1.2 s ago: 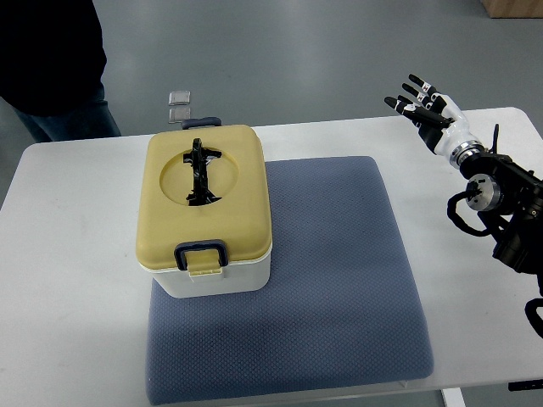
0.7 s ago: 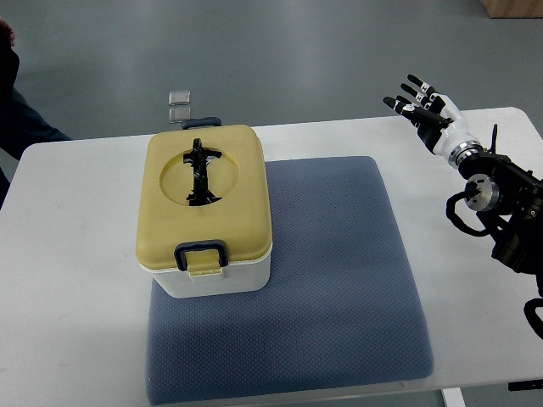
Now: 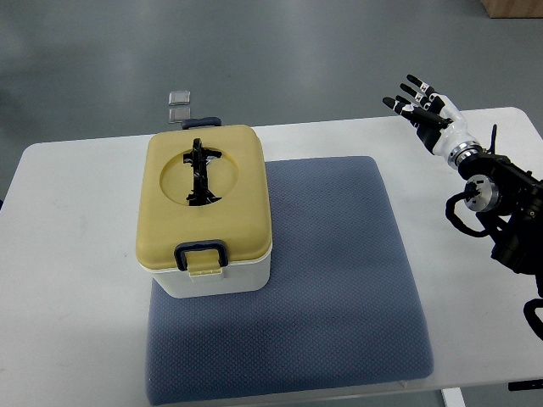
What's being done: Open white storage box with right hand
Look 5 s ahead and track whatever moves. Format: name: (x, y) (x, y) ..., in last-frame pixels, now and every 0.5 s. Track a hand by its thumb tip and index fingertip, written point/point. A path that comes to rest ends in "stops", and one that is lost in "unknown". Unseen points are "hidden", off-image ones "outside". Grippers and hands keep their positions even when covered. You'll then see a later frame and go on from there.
white and black robot hand: (404, 108)/(384, 100) (399, 106)/(379, 99) (393, 103)/(372, 95) (352, 97)/(319, 71) (311, 91)/(265, 47) (271, 86)/(211, 24) (240, 128)/(164, 91) (209, 170)/(117, 159) (230, 183)/(148, 189) (235, 181)/(174, 193) (226, 174)/(188, 184)

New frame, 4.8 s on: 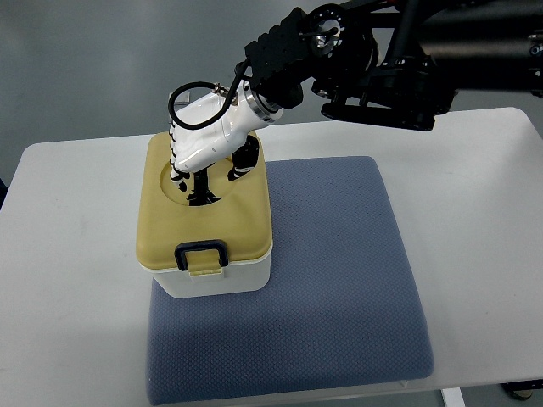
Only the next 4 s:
yellow box lid with black handle: (204, 195) (208, 194) (199, 171) (238, 120) (322, 110) (357, 147) (364, 182) (362, 209) (358, 218)
white and black robot hand: (231, 177)/(183, 188) (221, 170)/(194, 179) (207, 142)/(176, 150) (253, 81)/(219, 84) (351, 72)/(317, 72) (387, 115)/(356, 112) (392, 153)/(363, 150) (388, 185)/(358, 181) (380, 173)/(334, 147)

